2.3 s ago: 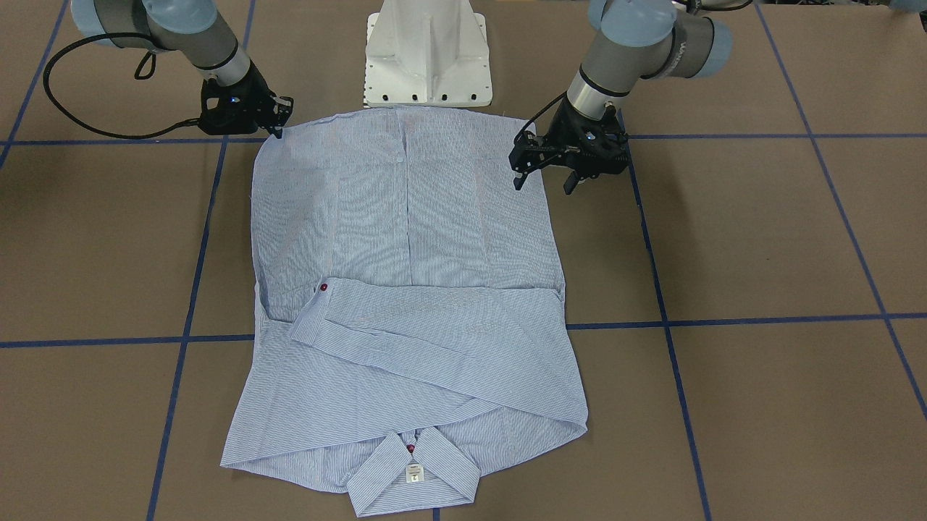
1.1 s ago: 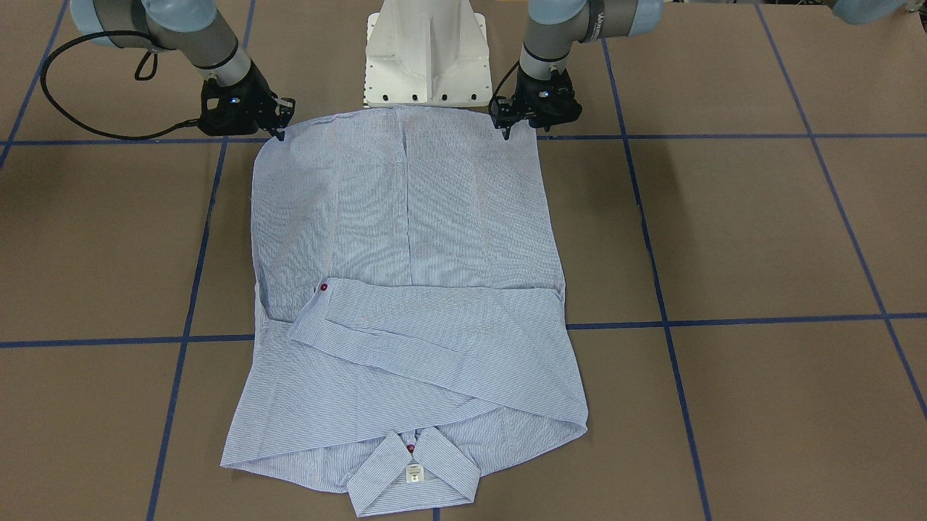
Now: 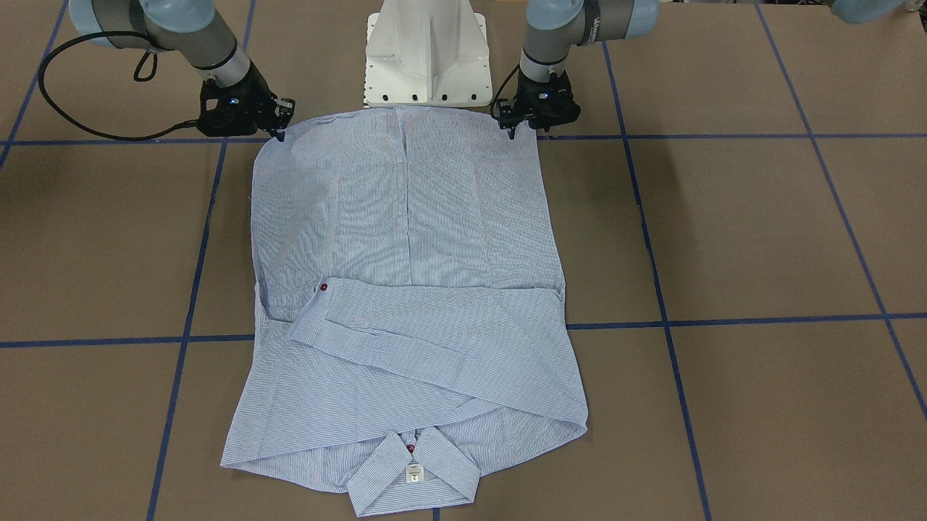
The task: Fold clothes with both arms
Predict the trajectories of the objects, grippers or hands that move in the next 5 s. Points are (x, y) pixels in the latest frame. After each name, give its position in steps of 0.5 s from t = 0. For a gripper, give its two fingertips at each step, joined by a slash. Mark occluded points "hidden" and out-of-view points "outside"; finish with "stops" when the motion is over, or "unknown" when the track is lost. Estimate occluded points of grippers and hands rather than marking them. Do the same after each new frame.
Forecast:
blue striped shirt: (408, 310) (410, 308) (411, 306) (411, 304) (411, 303) (411, 304) (411, 324) (411, 343) (410, 359) (410, 370) (411, 373)
robot's left gripper: (543, 130)/(511, 136) (539, 130)/(513, 135) (531, 132)/(520, 134) (525, 131)/(522, 131) (523, 123)/(522, 124) (530, 133)/(529, 133) (547, 168)/(546, 168) (569, 218)/(568, 218) (583, 259)/(582, 259) (575, 327)/(574, 327) (592, 386)/(591, 386)
robot's right gripper: (281, 139)/(281, 139) (280, 140)/(280, 140) (279, 141)/(279, 141) (277, 142)/(277, 142) (272, 142)/(271, 142) (277, 147)/(276, 147) (272, 181)/(272, 181) (243, 250)/(243, 250) (230, 306)/(230, 306) (247, 356)/(246, 356) (252, 412)/(252, 412)

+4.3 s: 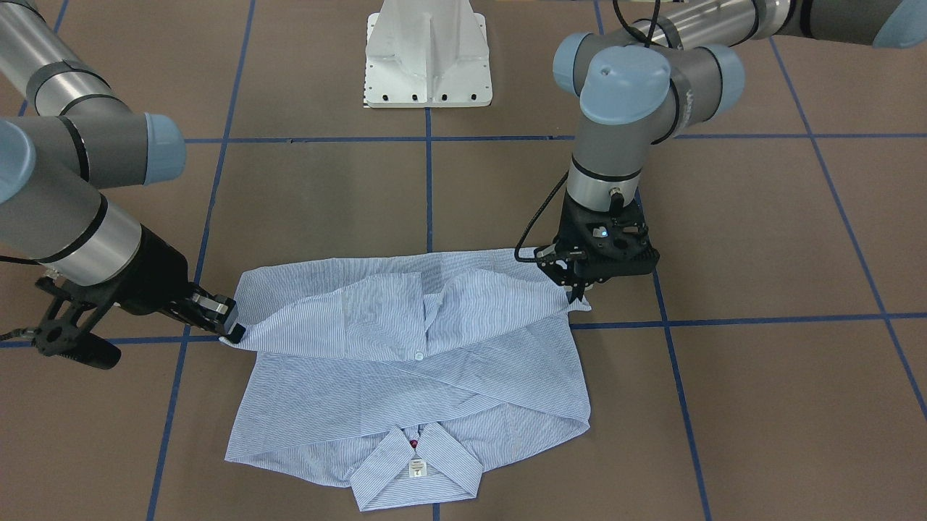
robot's left gripper: (574, 295)/(573, 295) (583, 369)/(581, 369) (600, 392)/(599, 392) (590, 388)/(588, 388) (577, 376)/(575, 376) (596, 380)/(580, 382) (643, 388)/(584, 393) (646, 386)/(585, 392) stops
robot's right gripper: (239, 333)/(239, 333) (254, 393)/(254, 393) (247, 423)/(246, 423) (242, 422)/(242, 422) (242, 413)/(242, 413) (249, 409)/(239, 406) (261, 386)/(218, 376) (277, 316)/(231, 311) (279, 303)/(233, 298) (279, 308)/(242, 304) (261, 295)/(257, 295)

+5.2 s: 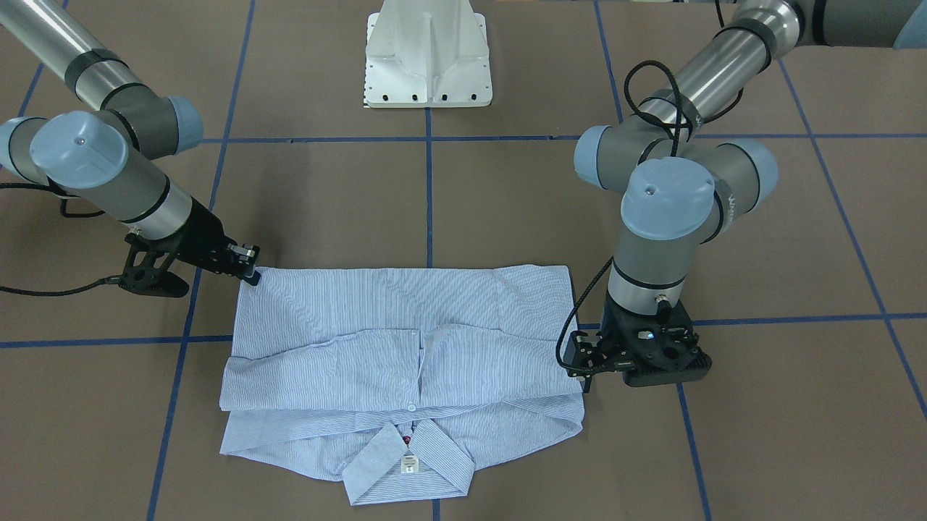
blue striped shirt: (404, 370) (367, 313) (330, 256) (327, 232) (324, 208) stops
robot's left gripper: (648, 380)/(586, 387) (650, 378)/(587, 385) (654, 372)/(592, 378) (651, 369)/(588, 376) (628, 347)/(568, 352) (552, 265)/(499, 262) (493, 207)/(452, 209) (493, 217)/(458, 222) (493, 217)/(459, 221) (491, 217)/(459, 222) (478, 217)/(460, 220)
robot's right gripper: (257, 282)/(256, 282) (242, 207)/(241, 207) (257, 121)/(256, 121) (275, 67)/(274, 67) (278, 50)/(265, 52) (289, 78)/(250, 83) (287, 115)/(246, 124) (291, 120)/(250, 130) stops

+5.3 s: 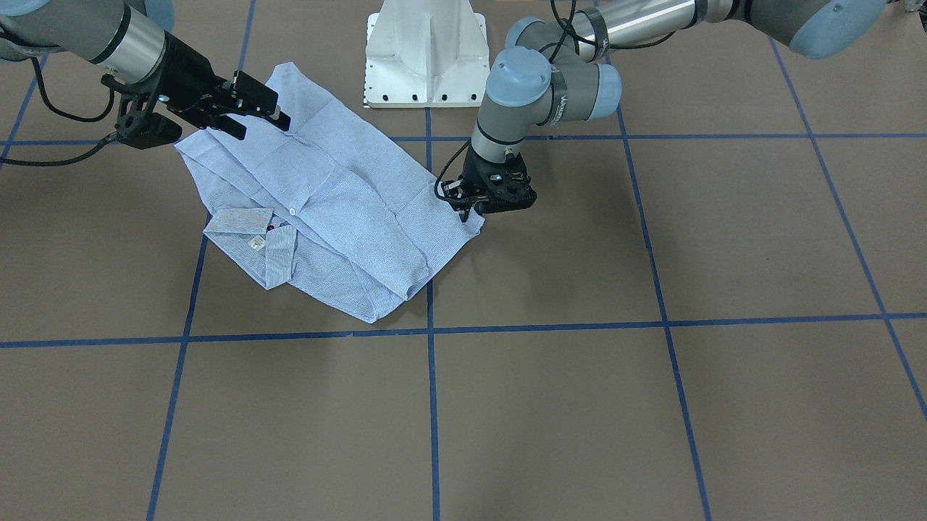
blue striped shirt: (323, 201) (327, 207) (359, 236) (391, 266) (398, 277) (402, 286) (405, 294) stops
robot's left gripper: (475, 217)/(460, 219) (474, 226)/(473, 226) (513, 278)/(512, 278) (502, 357)/(502, 357) (491, 405)/(491, 405) (509, 412)/(490, 416) (611, 369)/(561, 371) (665, 317)/(619, 311) (668, 308)/(622, 301) stops
robot's right gripper: (288, 126)/(247, 135) (282, 128)/(241, 137) (269, 132)/(228, 142) (264, 138)/(224, 147) (263, 140)/(222, 149) (270, 150)/(227, 162) (336, 181)/(284, 188) (415, 228)/(358, 230) (459, 275)/(405, 276) (453, 274)/(402, 274) (443, 273)/(394, 273)

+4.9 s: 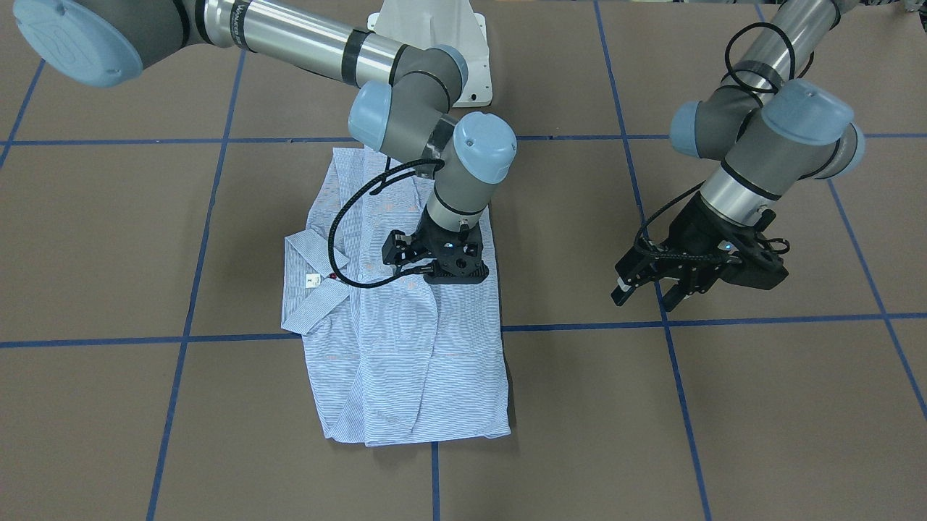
blue striped shirt: (406, 294) (406, 294) (406, 294) (406, 294) (406, 294) (406, 294) (406, 294) (397, 293) (384, 292) (377, 291) (377, 291)
robot's left gripper: (661, 308)/(616, 302) (659, 308)/(614, 302) (658, 308)/(612, 301) (657, 308)/(611, 301) (656, 308)/(610, 301) (653, 308)/(607, 301) (651, 309)/(605, 302) (647, 310)/(601, 302) stops
robot's right gripper: (446, 273)/(397, 273) (436, 274)/(387, 274) (431, 273)/(385, 273) (416, 270)/(387, 270) (406, 262)/(378, 262) (398, 262)/(376, 262) (377, 262)/(376, 262) (318, 260)/(316, 260) (274, 261)/(272, 261) (291, 259)/(257, 266) (347, 246)/(292, 260)

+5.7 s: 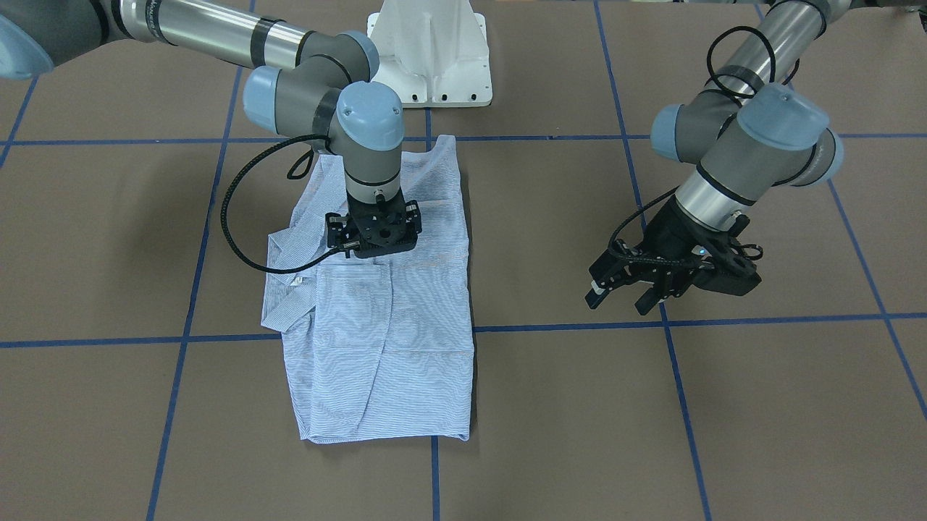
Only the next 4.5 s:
robot's left gripper: (636, 312)/(590, 305) (634, 311)/(588, 304) (633, 311)/(587, 304) (626, 307)/(581, 300) (619, 307)/(573, 299) (610, 306)/(563, 299) (610, 306)/(563, 299) (609, 305)/(561, 299) (603, 303)/(555, 295) (598, 303)/(548, 293)
robot's right gripper: (399, 245)/(350, 254) (380, 244)/(331, 249) (370, 244)/(321, 247) (346, 249)/(294, 252) (264, 241)/(207, 246) (247, 257)/(189, 265) (334, 298)/(278, 315) (371, 324)/(317, 344) (360, 330)/(307, 349) (345, 340)/(291, 359)

